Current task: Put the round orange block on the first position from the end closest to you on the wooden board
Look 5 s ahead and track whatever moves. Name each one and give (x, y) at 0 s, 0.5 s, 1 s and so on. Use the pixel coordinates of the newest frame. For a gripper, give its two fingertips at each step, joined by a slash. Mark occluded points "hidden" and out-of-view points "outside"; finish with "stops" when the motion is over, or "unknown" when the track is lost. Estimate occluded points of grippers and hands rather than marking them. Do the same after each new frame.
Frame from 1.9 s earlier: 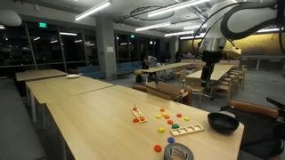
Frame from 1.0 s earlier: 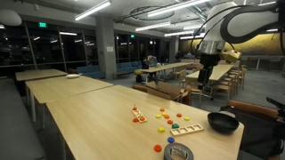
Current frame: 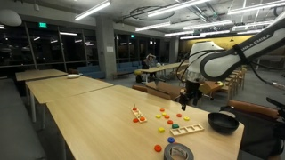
gripper: (194, 105)/(184, 110) (190, 113)/(179, 117) (183, 119)/(171, 122) (177, 119)/(166, 122) (176, 121)/(165, 122) (174, 122)/(163, 123) (174, 122)/(162, 123) (173, 122)/(162, 123) (173, 122)/(164, 123) (171, 121)/(166, 121) (169, 120)/(164, 120)

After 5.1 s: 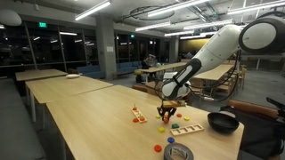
round orange block: (166, 120) (156, 118) (148, 120) (142, 121) (138, 118) (138, 116) (137, 114) (138, 112) (138, 111) (139, 112) (140, 113)
gripper: (168, 120)/(163, 120) (158, 117)/(153, 117) (150, 119)/(144, 119) (143, 120)/(138, 120) (140, 116)/(135, 116) (140, 114)/(135, 114) (139, 113)/(134, 112) (138, 111)/(134, 111) (140, 110)/(135, 110) (141, 111)/(137, 111) (143, 112)/(138, 112)

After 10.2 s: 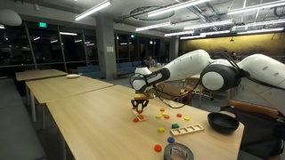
round orange block: (140, 111) (140, 111) (140, 112) (140, 112) (140, 112) (136, 116) (133, 120) stops
wooden peg board: (138, 114) (138, 114) (138, 114) (138, 114) (138, 114) (135, 116) (133, 118) (132, 119) stops
round orange block: (136, 120) (136, 120) (136, 120) (136, 120) (136, 120) (131, 122) (126, 123) (125, 123) stops
round orange block: (142, 117) (142, 117) (142, 117) (142, 117) (142, 117) (137, 120) (133, 123) stops
round orange block: (134, 108) (134, 108) (134, 108) (134, 108) (134, 108) (133, 110) (132, 111) (131, 111) stops
gripper: (142, 111)/(138, 111) (142, 111)/(138, 111) (142, 111)/(138, 112) (142, 111)/(138, 112) (142, 111)/(138, 112) (141, 114)/(137, 115) (134, 119)/(129, 120) (132, 115)/(120, 117) (131, 101)/(118, 102) (145, 94)/(136, 97) (168, 92)/(163, 96)

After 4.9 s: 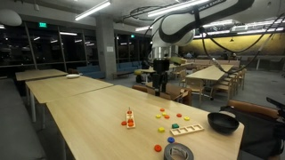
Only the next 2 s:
gripper: (164, 92)/(159, 96) (190, 94)/(187, 99) (210, 92)/(205, 98) (243, 83)/(240, 91) (244, 85)/(241, 92)

